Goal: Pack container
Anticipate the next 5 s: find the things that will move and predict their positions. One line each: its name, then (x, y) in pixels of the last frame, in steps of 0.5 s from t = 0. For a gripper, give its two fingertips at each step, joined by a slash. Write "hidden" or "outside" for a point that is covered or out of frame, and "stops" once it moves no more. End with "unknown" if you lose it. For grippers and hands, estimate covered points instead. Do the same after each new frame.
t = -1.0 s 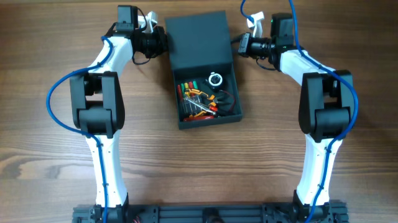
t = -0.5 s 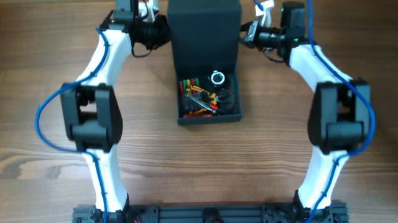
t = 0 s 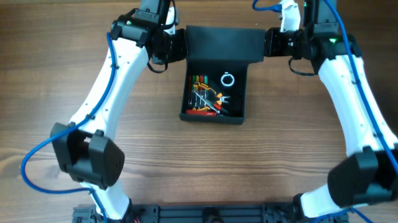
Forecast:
dark green hinged box: (218, 73) (214, 92) (214, 92) (214, 92) (213, 92) (210, 92) stops
robot's left gripper: (187, 54)/(187, 54) (175, 69)/(175, 69) (166, 60)/(166, 60) (166, 70)/(166, 70) (166, 73)/(166, 73) (177, 69)/(177, 69) (186, 74)/(186, 74) (187, 80)/(187, 80) (182, 82)/(182, 82) (74, 56)/(81, 55) (45, 73)/(87, 65)
robot's right gripper: (259, 41)/(259, 41) (249, 70)/(249, 70) (245, 67)/(245, 67) (253, 70)/(254, 70) (245, 81)/(246, 81) (242, 72)/(243, 72) (236, 64)/(236, 64) (235, 73)/(235, 73) (237, 76)/(237, 76) (296, 46)/(297, 45) (309, 97)/(341, 91)

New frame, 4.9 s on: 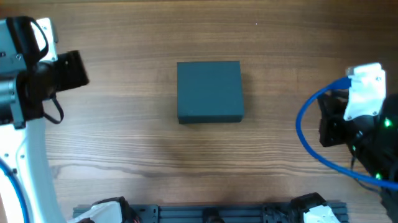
robot's left gripper: (52, 71)/(81, 65) (44, 73)/(87, 65) (45, 73)/(87, 65) (45, 73)/(87, 65) (45, 74)/(88, 65) (45, 74)/(88, 65) (45, 74)/(88, 65) (45, 74)/(88, 65) (51, 112)/(96, 105) (92, 119)/(127, 118) (101, 127)/(134, 126)
robot's right gripper: (318, 95)/(328, 92) (299, 97)/(345, 87) (291, 93)/(336, 84) (311, 78)/(360, 72) (287, 125)/(321, 126) (277, 134)/(308, 132) (271, 139)/(302, 130) stops

